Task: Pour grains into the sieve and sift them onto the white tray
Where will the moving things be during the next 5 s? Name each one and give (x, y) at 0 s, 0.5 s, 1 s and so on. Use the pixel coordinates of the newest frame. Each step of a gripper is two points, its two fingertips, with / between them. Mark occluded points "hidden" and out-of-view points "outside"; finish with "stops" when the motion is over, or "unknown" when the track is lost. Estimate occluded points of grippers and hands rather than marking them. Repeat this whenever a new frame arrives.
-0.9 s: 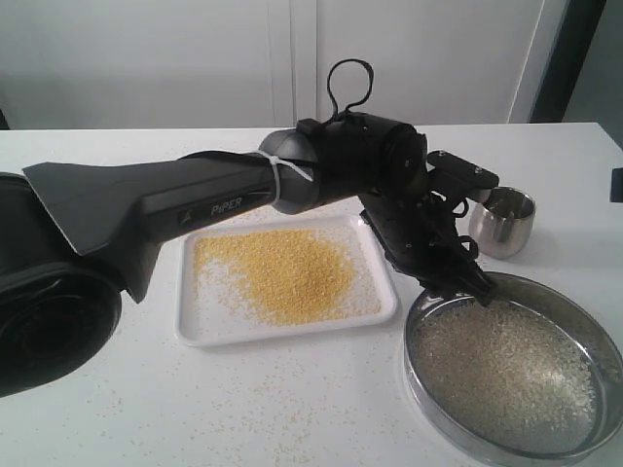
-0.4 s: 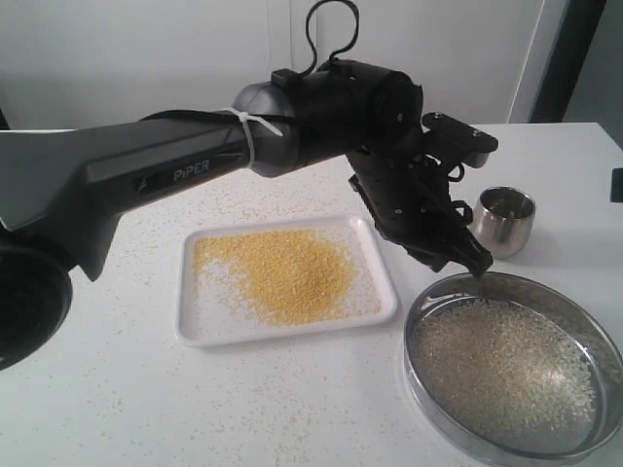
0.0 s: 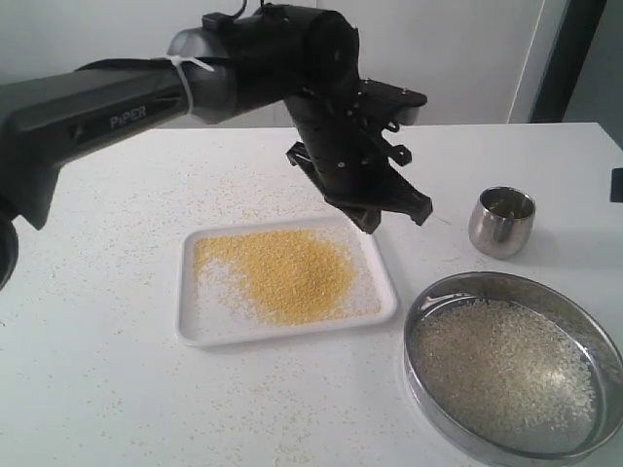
robot's left gripper: (378, 220)/(382, 222) (221, 173)/(224, 173) (130, 152)/(134, 152) (75, 189)/(79, 189) (5, 189)/(10, 189) (1, 182)/(5, 182) outside outside outside outside outside

